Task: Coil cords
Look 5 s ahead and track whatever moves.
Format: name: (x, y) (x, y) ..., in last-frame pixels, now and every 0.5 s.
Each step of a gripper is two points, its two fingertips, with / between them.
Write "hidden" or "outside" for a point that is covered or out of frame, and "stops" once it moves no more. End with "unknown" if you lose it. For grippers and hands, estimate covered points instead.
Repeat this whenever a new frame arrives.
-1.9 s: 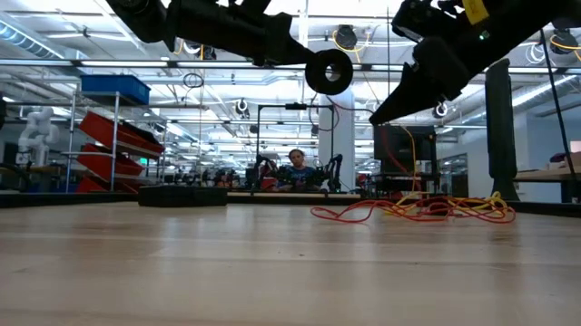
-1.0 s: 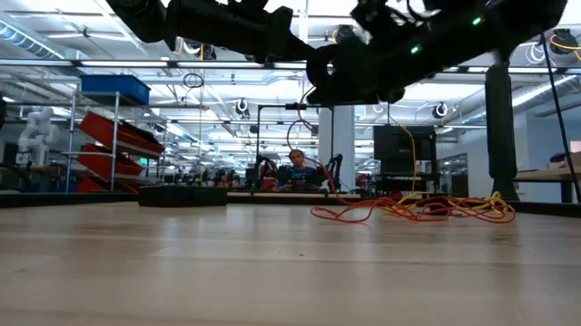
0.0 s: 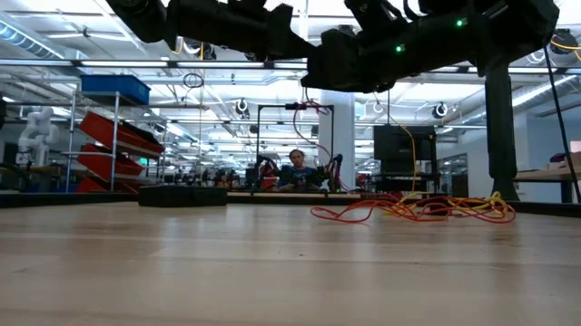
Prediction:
black spool: (330, 64) (319, 82) (323, 72) (313, 90) (318, 90) (314, 98) (310, 95) (306, 89) (291, 101) (302, 79) (311, 62)
red cord: (389, 189) (396, 187) (393, 189) (397, 186) (403, 185) (407, 186) (408, 188) (409, 189) (402, 196) stops
robot's left gripper: (317, 52)/(317, 52) (305, 72)/(305, 72) (312, 54)/(312, 54) (303, 77)/(303, 77) (308, 74)/(308, 74) (304, 84)/(304, 84) (301, 94)/(301, 94) (300, 72)/(300, 72) (283, 84)/(283, 84) (293, 60)/(293, 60) (300, 46)/(300, 46)
robot's right gripper: (305, 82)/(306, 82) (344, 61)/(344, 61) (339, 115)/(339, 115) (325, 56)/(325, 56) (387, 81)/(387, 81) (408, 109)/(408, 109) (420, 127)/(420, 127) (424, 133)/(424, 133) (408, 106)/(407, 109) (366, 67)/(368, 72) (335, 67)/(341, 69)

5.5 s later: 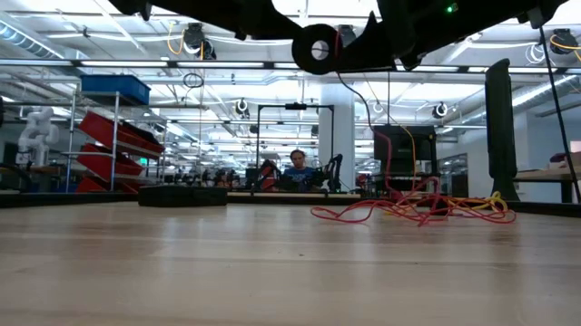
black spool: (317, 49) (317, 50) (317, 51) (323, 55) (330, 61) (324, 70) stops
robot's left gripper: (304, 34)/(304, 34) (304, 35)/(304, 35) (304, 35)/(304, 35) (304, 36)/(304, 36) (317, 45)/(317, 45) (310, 58)/(310, 58) stops
robot's right gripper: (331, 66)/(337, 68) (339, 81)/(341, 82) (345, 90)/(347, 90) (344, 87)/(345, 87) (320, 55)/(320, 55) (341, 90)/(341, 90) (346, 92)/(351, 91) (343, 100)/(346, 99) (340, 94)/(340, 94) (339, 90)/(339, 90) (344, 104)/(347, 103)

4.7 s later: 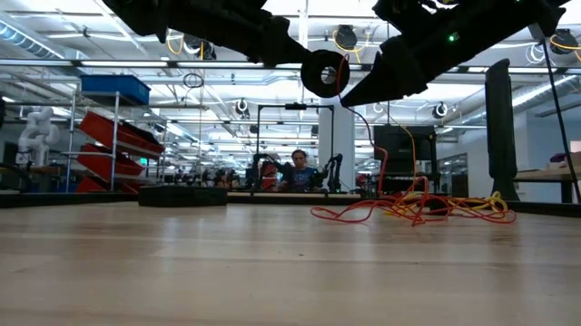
black spool: (325, 73) (325, 73) (326, 72) (327, 72) (327, 72) (327, 73) (327, 72) (328, 68) (332, 53) (335, 47) (340, 41)
robot's left gripper: (313, 57)/(313, 57) (313, 57)/(313, 57) (314, 57)/(314, 57) (314, 57)/(314, 57) (314, 57)/(314, 57) (314, 57)/(314, 57) (315, 56)/(315, 56) (315, 51)/(315, 51) (317, 40)/(317, 40) (320, 36)/(320, 36) (327, 44)/(327, 44)
robot's right gripper: (344, 102)/(346, 101) (342, 108)/(345, 106) (330, 121)/(332, 120) (340, 106)/(342, 104) (341, 107)/(341, 107) (330, 82)/(330, 82) (306, 48)/(306, 49) (302, 73)/(302, 73) (312, 77)/(312, 77) (311, 76)/(311, 76) (314, 86)/(314, 86)

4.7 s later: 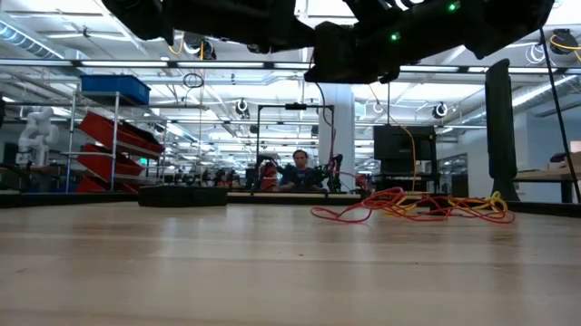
black spool: (337, 46) (342, 38) (349, 24) (337, 27) (323, 23) (303, 26) (302, 22) (303, 19) (301, 22) (289, 57) (290, 109)
robot's left gripper: (325, 41)/(325, 41) (328, 40)/(328, 40) (330, 14)/(330, 14) (318, 13)/(318, 13) (307, 3)/(307, 3) (288, 16)/(288, 16) (287, 11)/(287, 11) (288, 7)/(288, 7) (288, 5)/(288, 5) (277, 39)/(277, 39) (282, 108)/(282, 108)
robot's right gripper: (309, 76)/(309, 76) (322, 83)/(322, 83) (343, 86)/(343, 86) (350, 94)/(350, 94) (336, 117)/(338, 115) (330, 125)/(332, 124) (325, 131)/(326, 130) (321, 135)/(322, 133) (317, 131)/(318, 130) (323, 139)/(323, 139) (306, 124)/(306, 124)

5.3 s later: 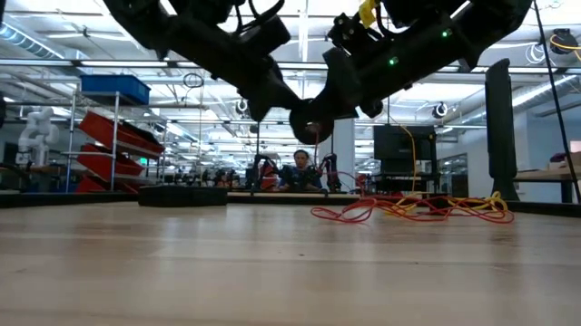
black spool: (311, 121) (330, 104) (341, 82) (344, 69) (336, 56) (329, 43) (321, 42) (320, 46) (319, 52) (295, 103) (290, 126)
robot's left gripper: (303, 104)/(303, 104) (317, 83)/(317, 83) (327, 75)/(327, 75) (332, 70)/(332, 70) (330, 58)/(330, 58) (313, 44)/(313, 44) (305, 41)/(305, 41) (304, 46)/(304, 46) (303, 50)/(303, 50) (283, 95)/(283, 95) (279, 115)/(279, 115)
robot's right gripper: (301, 118)/(301, 118) (310, 105)/(310, 105) (324, 98)/(324, 98) (326, 109)/(328, 107) (332, 116)/(334, 114) (329, 121)/(331, 118) (328, 129)/(330, 127) (334, 139)/(336, 136) (339, 143)/(339, 143) (343, 133)/(343, 133) (338, 119)/(338, 119)

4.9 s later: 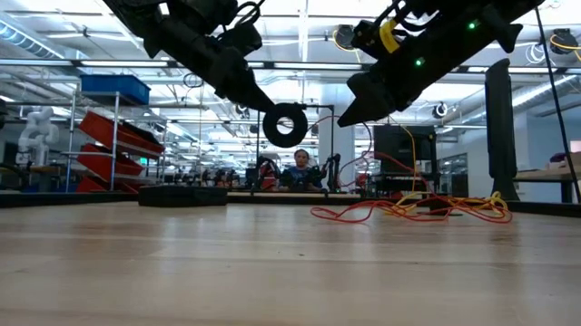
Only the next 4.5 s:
black spool: (285, 125) (308, 129) (325, 110) (331, 96) (337, 82) (336, 79) (330, 75) (314, 107) (310, 140) (316, 145)
robot's left gripper: (277, 113)/(277, 113) (298, 115)/(298, 115) (313, 99)/(313, 99) (320, 88)/(320, 88) (322, 81)/(322, 81) (323, 75)/(323, 75) (318, 74)/(318, 74) (305, 101)/(305, 101) (301, 133)/(301, 133) (306, 134)/(306, 134)
robot's right gripper: (342, 123)/(342, 123) (321, 99)/(321, 99) (310, 102)/(310, 102) (320, 116)/(320, 116) (335, 134)/(336, 133) (341, 143)/(344, 141) (353, 154)/(355, 151) (360, 149)/(360, 148) (352, 132)/(352, 132) (339, 116)/(339, 116)

